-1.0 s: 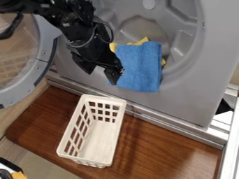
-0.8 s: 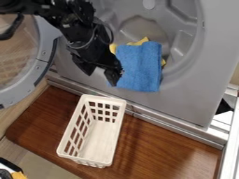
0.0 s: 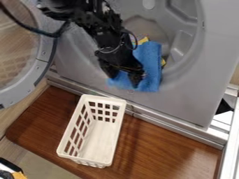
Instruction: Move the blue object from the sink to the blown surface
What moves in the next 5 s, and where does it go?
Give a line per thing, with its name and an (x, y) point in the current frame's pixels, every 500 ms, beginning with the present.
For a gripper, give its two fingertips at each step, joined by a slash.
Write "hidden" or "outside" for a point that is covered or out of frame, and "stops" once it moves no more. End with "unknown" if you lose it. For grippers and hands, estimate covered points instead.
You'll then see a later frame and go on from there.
blue cloth: (137, 67) (139, 66) (138, 65) (141, 62) (142, 60) (142, 73) (146, 101) (152, 130) (158, 142) (156, 148) (154, 149)
black robot gripper: (112, 78)/(135, 88) (120, 77)/(139, 85) (123, 77)/(133, 82) (126, 74)/(134, 78) (125, 72)/(133, 76) (123, 86)/(131, 91) (125, 113)/(133, 118) (131, 139)/(138, 145) (138, 150)/(146, 156) (136, 150)/(145, 158) (131, 144)/(148, 160)

